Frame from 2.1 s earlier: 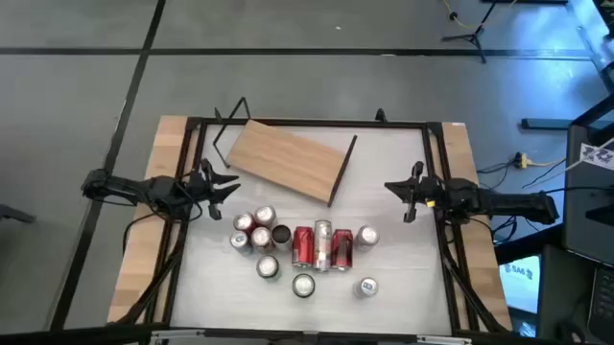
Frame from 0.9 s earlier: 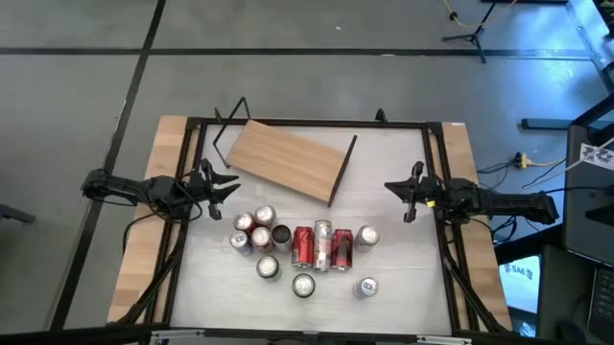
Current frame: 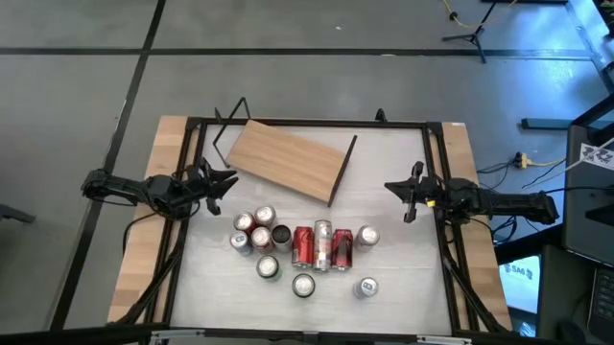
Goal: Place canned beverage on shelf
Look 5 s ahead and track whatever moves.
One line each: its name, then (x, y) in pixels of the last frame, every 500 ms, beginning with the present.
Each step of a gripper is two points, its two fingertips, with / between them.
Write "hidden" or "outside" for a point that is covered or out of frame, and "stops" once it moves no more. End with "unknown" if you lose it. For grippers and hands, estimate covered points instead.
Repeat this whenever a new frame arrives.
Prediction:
robot's left gripper: (238, 173)/(239, 178) (236, 168)/(238, 173) (229, 158)/(235, 166) (227, 154)/(231, 164) (240, 144)/(247, 160) (281, 169)/(284, 190) (291, 215)/(290, 236) (284, 225)/(282, 246) (287, 223)/(286, 248) stops

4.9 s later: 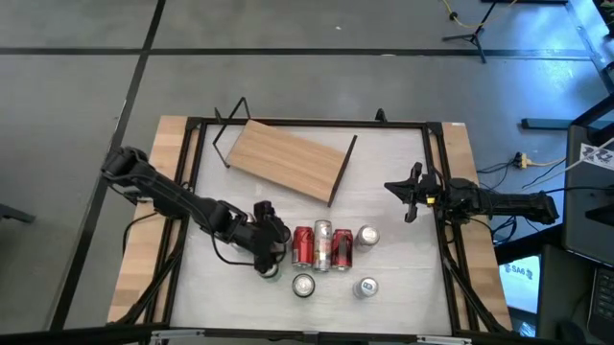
silver can with dark top: (282, 238) (282, 238) (282, 238) (282, 238) (286, 235) (295, 213) (304, 185) (309, 159) (306, 153) hidden hidden
red cola can: (302, 247) (302, 247) (302, 247) (302, 247) (306, 247) (306, 247) (304, 247) (297, 246) (289, 246) stops
tall slim silver can: (322, 245) (322, 245) (322, 245) (322, 245) (326, 246) (326, 246) (323, 245) (316, 245) (309, 245) stops
dark red soda can: (342, 249) (342, 249) (342, 249) (342, 249) (346, 249) (345, 249) (344, 249) (339, 249) (332, 249) (327, 248) (327, 248)
robot's left gripper: (284, 224)/(285, 251) (284, 224)/(285, 251) (284, 226)/(285, 252) (285, 228)/(286, 246) (289, 227)/(290, 244) (297, 204)/(301, 220) (302, 165)/(312, 178) (297, 137)/(309, 147) (298, 137)/(309, 147) (294, 141)/(305, 151) (295, 143)/(306, 154)

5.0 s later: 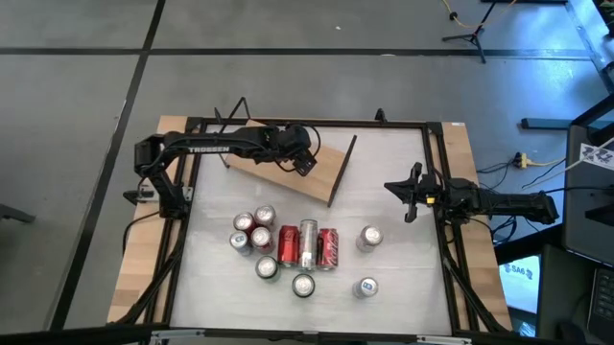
robot's left gripper: (295, 143)/(306, 154) (294, 143)/(307, 155) (294, 142)/(309, 155) (295, 144)/(310, 158) (292, 141)/(310, 157) (295, 140)/(309, 159) (296, 136)/(310, 156) (302, 121)/(314, 144) (292, 129)/(308, 148) (289, 135)/(307, 152) (291, 134)/(309, 150)

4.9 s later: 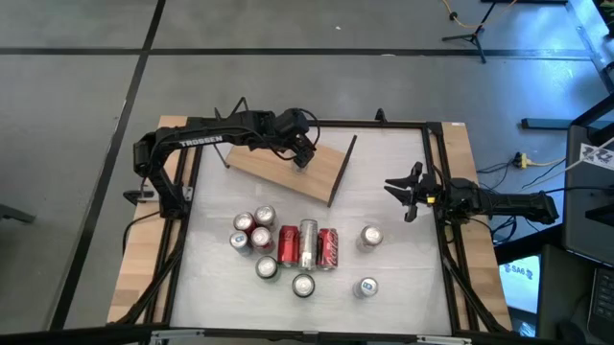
silver can with dark top: (299, 156) (299, 155) (302, 157) (306, 160) (309, 165) (308, 156) stops
robot's left gripper: (290, 134)/(308, 150) (294, 139)/(311, 156) (295, 140)/(308, 153) (300, 143)/(308, 155) (312, 150)/(312, 165) (313, 146)/(309, 161) (313, 145)/(309, 161) (313, 143)/(310, 162) (313, 141)/(309, 163) (315, 131)/(312, 154) (311, 128)/(310, 153)
robot's right gripper: (384, 186)/(385, 181) (384, 186)/(385, 182) (384, 187)/(385, 182) (384, 187)/(385, 182) (384, 187)/(385, 182) (384, 187)/(385, 182) (384, 186)/(385, 182) (384, 186)/(385, 182) (384, 185)/(385, 180) (386, 180)/(387, 176) (388, 181)/(390, 170)

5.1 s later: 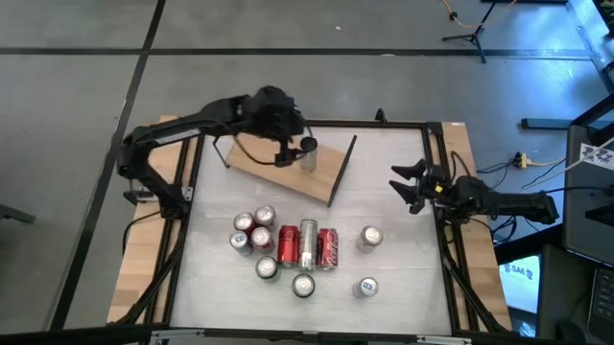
robot's left gripper: (308, 125)/(308, 151) (286, 138)/(288, 164) (270, 154)/(273, 178) (271, 161)/(273, 185) (271, 161)/(273, 184) (271, 160)/(274, 184) (269, 154)/(275, 178) (278, 150)/(286, 172) (288, 144)/(298, 164) (295, 144)/(304, 165) (300, 142)/(309, 162)
robot's right gripper: (389, 181)/(391, 168) (383, 175)/(386, 157) (344, 167)/(343, 144) (323, 153)/(309, 138) (322, 145)/(305, 136) (323, 145)/(306, 137) (319, 141)/(302, 135) (322, 146)/(304, 140) (317, 148)/(299, 141) stops

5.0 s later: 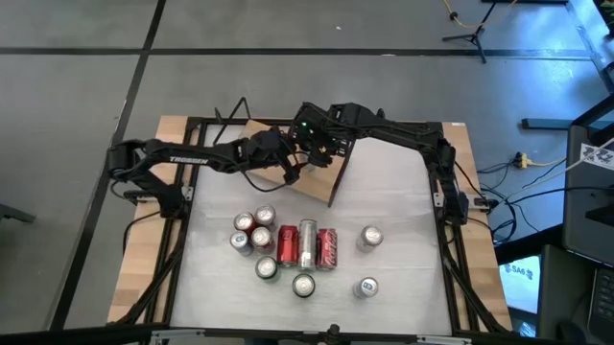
robot's left gripper: (300, 142)/(309, 162) (302, 141)/(311, 161) (303, 144)/(311, 161) (306, 148)/(312, 164) (307, 148)/(312, 165) (307, 148)/(312, 164) (304, 146)/(310, 162) (302, 145)/(309, 161) (303, 145)/(309, 161) (296, 143)/(302, 160) (282, 138)/(288, 156)
robot's right gripper: (317, 151)/(299, 144) (316, 151)/(299, 144) (316, 152)/(299, 145) (316, 155)/(299, 148) (317, 158)/(301, 147) (317, 161)/(306, 145) (315, 161)/(309, 143) (308, 160)/(311, 143) stops

